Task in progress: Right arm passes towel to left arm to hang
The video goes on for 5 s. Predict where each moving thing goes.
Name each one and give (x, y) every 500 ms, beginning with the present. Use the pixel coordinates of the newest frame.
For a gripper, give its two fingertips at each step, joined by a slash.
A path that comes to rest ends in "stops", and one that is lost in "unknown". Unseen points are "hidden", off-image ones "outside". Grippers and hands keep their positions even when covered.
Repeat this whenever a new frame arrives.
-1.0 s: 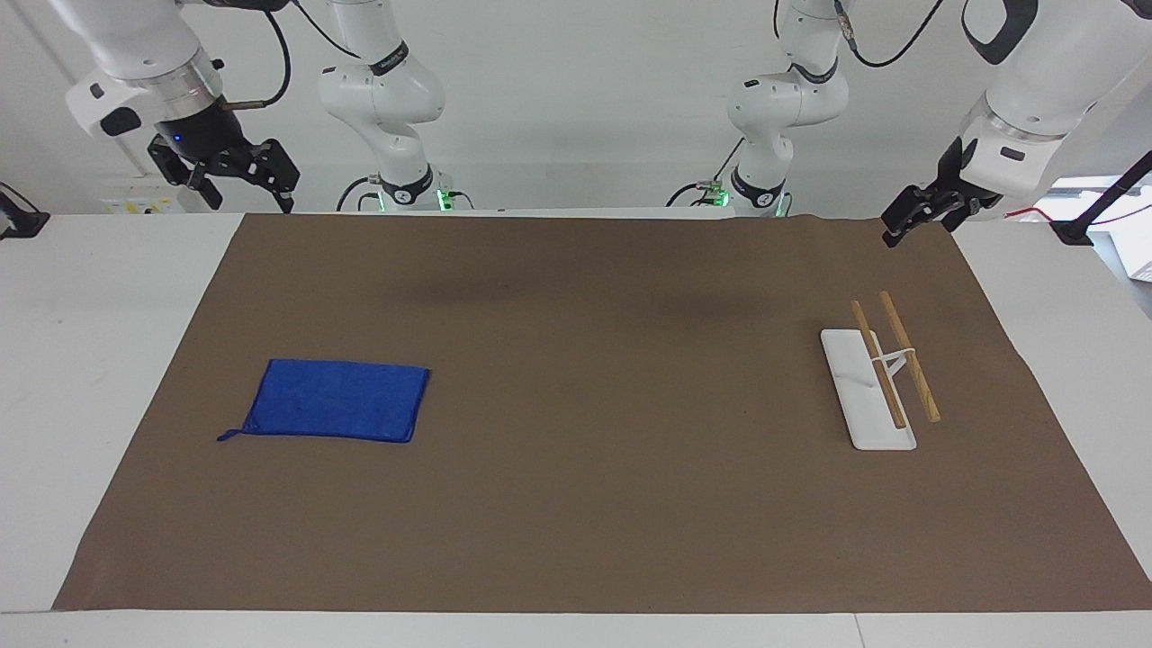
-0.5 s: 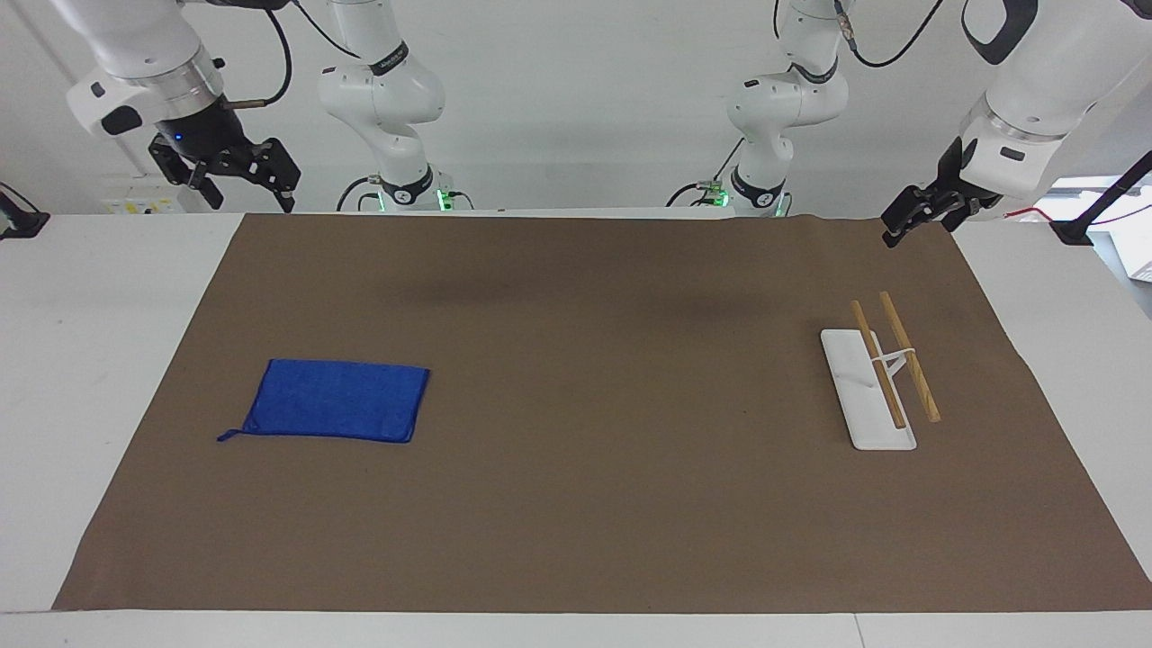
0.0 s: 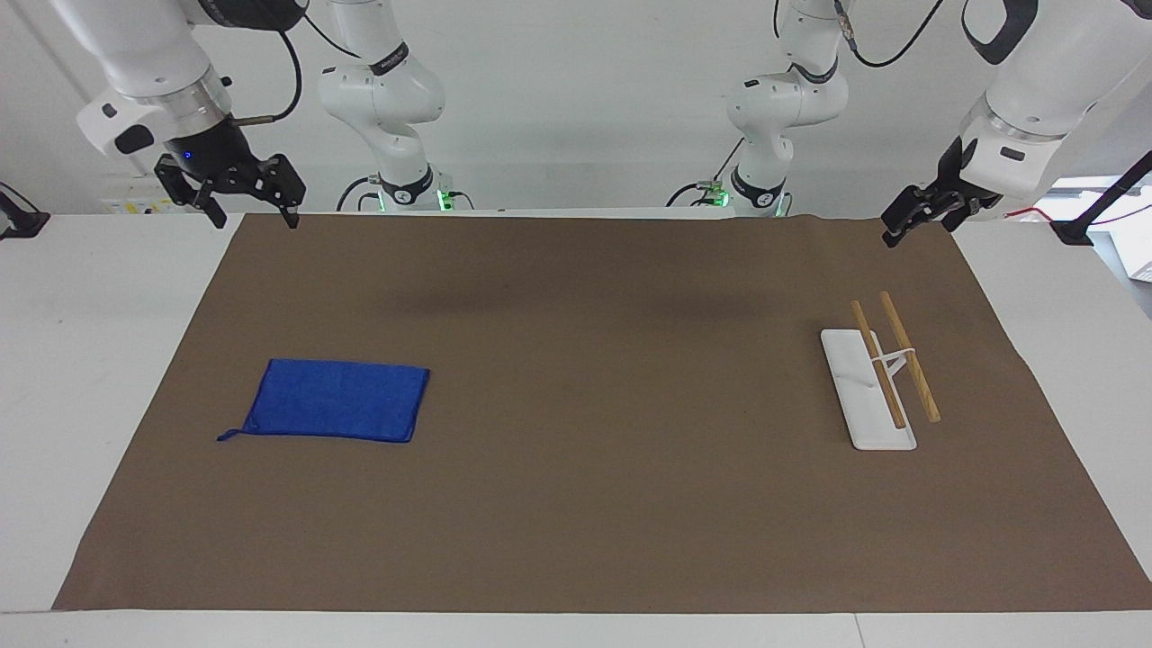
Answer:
blue towel: (337, 400) (337, 400) (337, 400) (337, 400) (337, 399) (344, 396) (378, 380) (470, 337) (581, 306) (634, 298) (650, 298)
robot's left gripper: (892, 241)/(946, 226) (892, 241)/(946, 226) (892, 241)/(946, 226) (892, 241)/(946, 226) (892, 241)/(946, 226) (892, 241)/(946, 226) (892, 241)/(946, 226) (889, 238)/(944, 223) (848, 258)/(893, 232) (727, 283)/(741, 247) (709, 293)/(717, 262)
robot's right gripper: (224, 222)/(291, 222) (283, 340)/(342, 338) (313, 377)/(365, 374) (315, 387)/(359, 385) (324, 386)/(357, 384) (339, 383)/(344, 383) (350, 353)/(355, 352) (463, 313)/(467, 313) (572, 283)/(575, 285) (638, 276)/(641, 278) (638, 277)/(641, 279)

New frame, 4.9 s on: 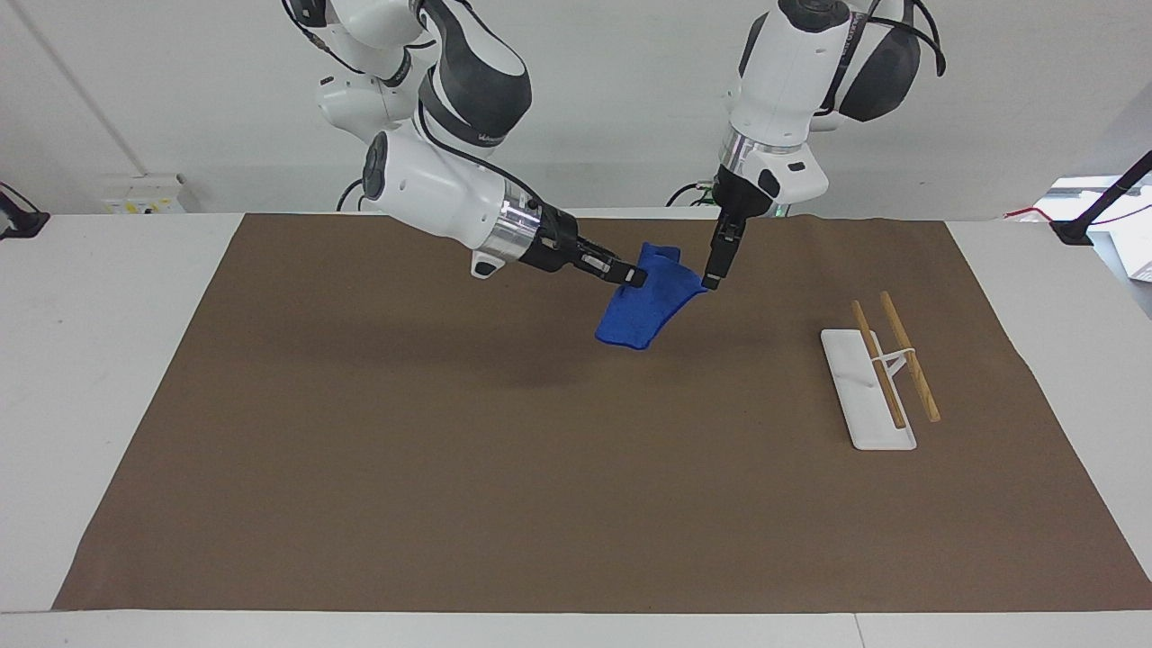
blue towel: (650, 299) (650, 296) (651, 299) (670, 319) (709, 334) (798, 339) (913, 347) (900, 359) (891, 367) stops
robot's left gripper: (710, 287)/(719, 252) (702, 307)/(708, 281) (703, 300)/(705, 294) (707, 298)/(708, 297) (743, 288)/(743, 288) (864, 292)/(864, 291) (1016, 307)/(1017, 307) (1014, 333)/(1015, 330) (1029, 337)/(1036, 313) (956, 261)/(1001, 239) (927, 242)/(989, 236)
robot's right gripper: (638, 277)/(641, 279) (640, 275)/(644, 277) (642, 277)/(645, 279) (638, 278)/(646, 282) (529, 319)/(579, 322) (334, 347)/(394, 350) (251, 243)/(322, 250) (222, 209)/(294, 215) stops

